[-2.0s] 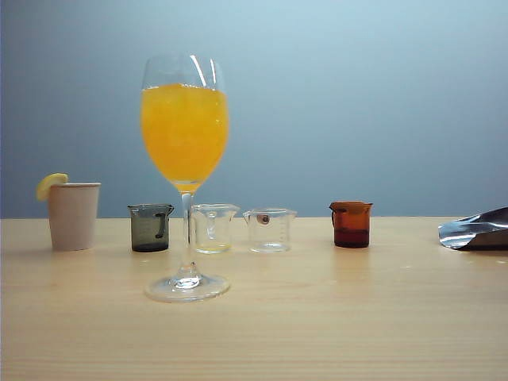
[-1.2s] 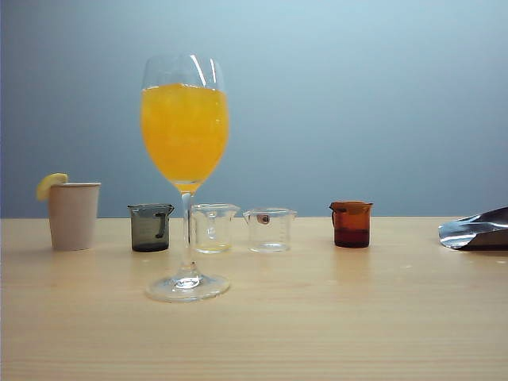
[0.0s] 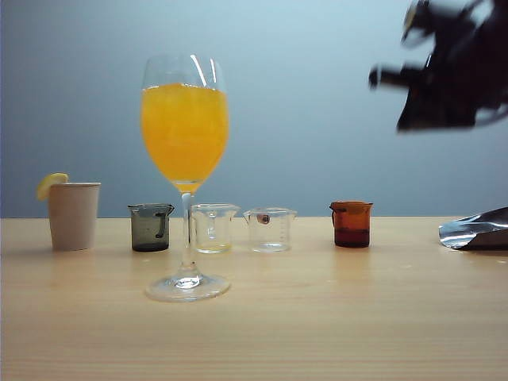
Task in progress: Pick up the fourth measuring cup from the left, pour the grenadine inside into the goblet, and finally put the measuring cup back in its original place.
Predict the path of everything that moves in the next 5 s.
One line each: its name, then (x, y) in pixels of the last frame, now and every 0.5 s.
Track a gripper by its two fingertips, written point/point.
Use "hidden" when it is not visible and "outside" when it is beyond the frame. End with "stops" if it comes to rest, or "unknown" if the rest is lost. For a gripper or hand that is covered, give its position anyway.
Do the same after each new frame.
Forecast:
amber glass measuring cup: (351, 225) (351, 225) (351, 225) (351, 225) (351, 225) (351, 212) (341, 163) (304, 75) (253, 49) (242, 46) (233, 44)
robot's right gripper: (398, 131)/(400, 131) (380, 201)/(382, 201) (340, 225)/(395, 225) (329, 230)/(379, 230) (325, 233)/(374, 235) (334, 232)/(361, 234) (325, 172)/(351, 174) (284, 88)/(311, 94) (221, 65)/(251, 73) (218, 67)/(247, 68) (209, 70)/(236, 63)

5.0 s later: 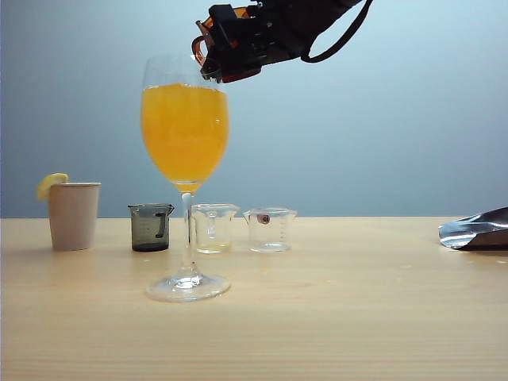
amber glass measuring cup: (233, 44) (233, 42) (234, 36) (225, 32) (222, 29) (219, 24) (214, 19) (206, 12) (206, 11) (202, 9) (199, 6)
robot's right gripper: (209, 70)/(236, 63) (213, 67)/(237, 54) (217, 66)/(238, 49) (213, 66)/(233, 45) (212, 64)/(229, 40) (215, 64)/(229, 36) (213, 62)/(226, 32) (200, 49)/(213, 17) (201, 49)/(212, 16) (199, 47)/(210, 14) (195, 45)/(204, 10)

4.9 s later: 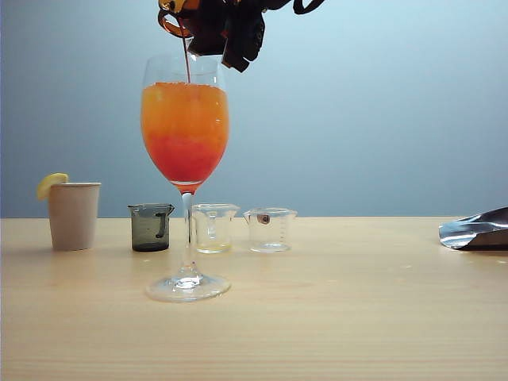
robot's right gripper: (195, 44)/(205, 11) (196, 45)/(202, 9) (198, 44)/(200, 6) (199, 45)/(199, 6) (200, 45)/(198, 5) (200, 42)/(197, 1) (198, 40)/outside (197, 37)/outside (198, 37)/outside stops

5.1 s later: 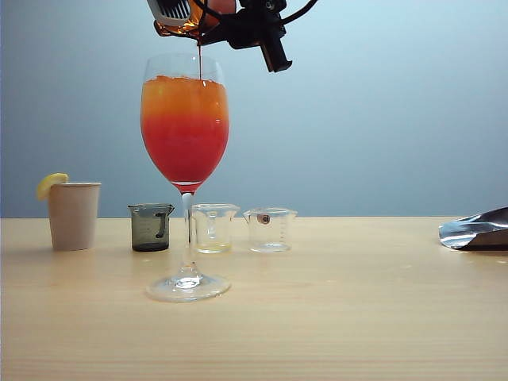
amber glass measuring cup: (197, 6) (193, 4) (190, 1) (189, 1) (223, 15) (276, 39) (330, 63) (374, 121) (371, 181) (352, 206) (348, 225)
robot's right gripper: (200, 37)/outside (197, 36)/outside (191, 35)/outside (183, 31)/outside (186, 14)/outside (211, 13)/(247, 18) (292, 62)/(325, 68) (354, 139)/(386, 141) (352, 192)/(383, 193) (329, 209)/(357, 210) (332, 237)/(361, 237)

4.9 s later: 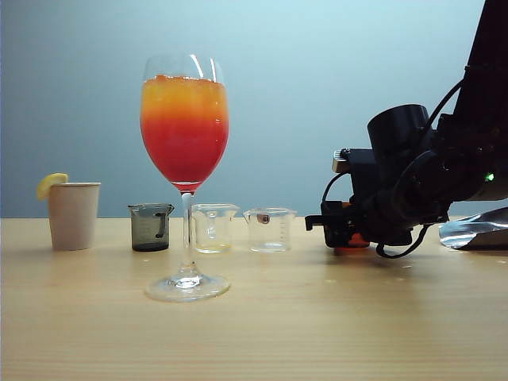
robot's left gripper: outside outside outside outside outside outside outside outside outside (37, 47)/(37, 47) (63, 124)/(63, 124)
robot's right gripper: (332, 237)/(360, 236) (318, 238)/(371, 237) (324, 240)/(376, 239) (311, 239)/(362, 246) (319, 207)/(370, 207) (328, 203)/(382, 202) (380, 158)/(408, 158) (468, 46)/(470, 47) outside outside outside

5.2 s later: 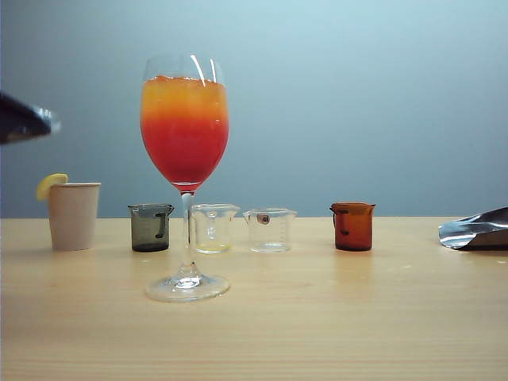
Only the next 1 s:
robot's left gripper: (63, 128)/(63, 128) (53, 144)/(53, 144) outside

